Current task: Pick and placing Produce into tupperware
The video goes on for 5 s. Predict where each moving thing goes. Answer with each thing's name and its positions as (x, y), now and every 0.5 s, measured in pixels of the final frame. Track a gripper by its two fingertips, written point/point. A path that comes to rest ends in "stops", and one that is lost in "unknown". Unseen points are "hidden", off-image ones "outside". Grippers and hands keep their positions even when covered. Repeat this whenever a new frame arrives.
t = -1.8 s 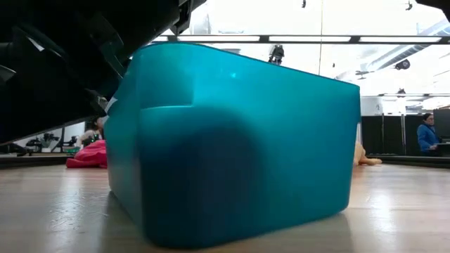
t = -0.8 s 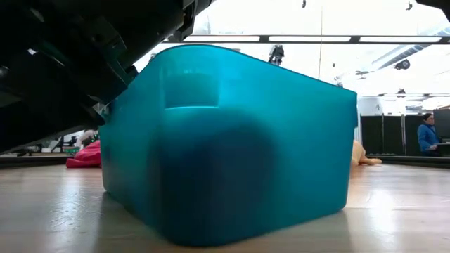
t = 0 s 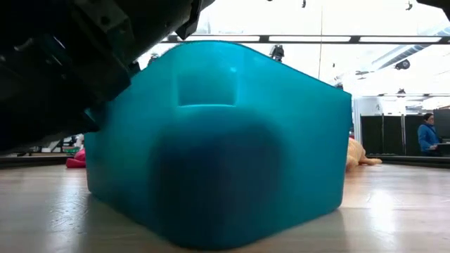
purple eggplant: hidden hidden hidden hidden hidden (140, 59) (193, 106) (246, 153) (267, 177) (267, 184) (267, 184)
robot's left gripper: (109, 57)/(109, 57) (109, 57)/(109, 57) (109, 57)/(109, 57) (109, 57)/(109, 57) (109, 57)/(109, 57) (109, 57)/(109, 57) (109, 57)/(109, 57) (109, 56)/(109, 56) (109, 55)/(109, 55) (109, 50)/(109, 50) (107, 41)/(107, 41)
robot's right gripper: outside outside/(2, 149) outside outside (59, 22)/(74, 39) (181, 48)/(182, 53) (213, 64)/(214, 66) (224, 43)/(227, 46) outside outside outside

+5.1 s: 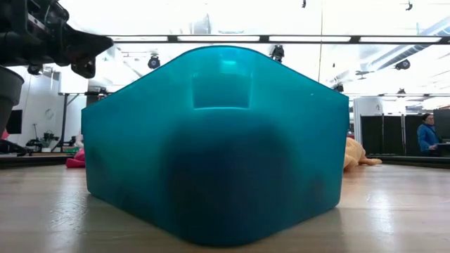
robot's left gripper: (107, 41)/(107, 41) (107, 38)/(107, 38) (107, 39)/(107, 39) (109, 43)/(109, 43) (110, 44)/(110, 44) (109, 42)/(109, 42) (110, 45)/(110, 45) (110, 46)/(110, 46) (110, 46)/(110, 46) (110, 49)/(110, 49) (111, 53)/(111, 53)
robot's right gripper: outside outside outside outside (338, 7)/(338, 8) (336, 1)/(333, 4) (311, 29)/(309, 31) (321, 32)/(319, 35) (330, 40)/(329, 41) (327, 58)/(327, 58) (327, 60)/(327, 60)

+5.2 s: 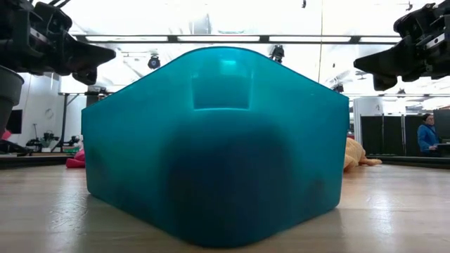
robot's left gripper: (110, 52)/(110, 52) (111, 59)/(111, 59) (109, 63)/(109, 63) stops

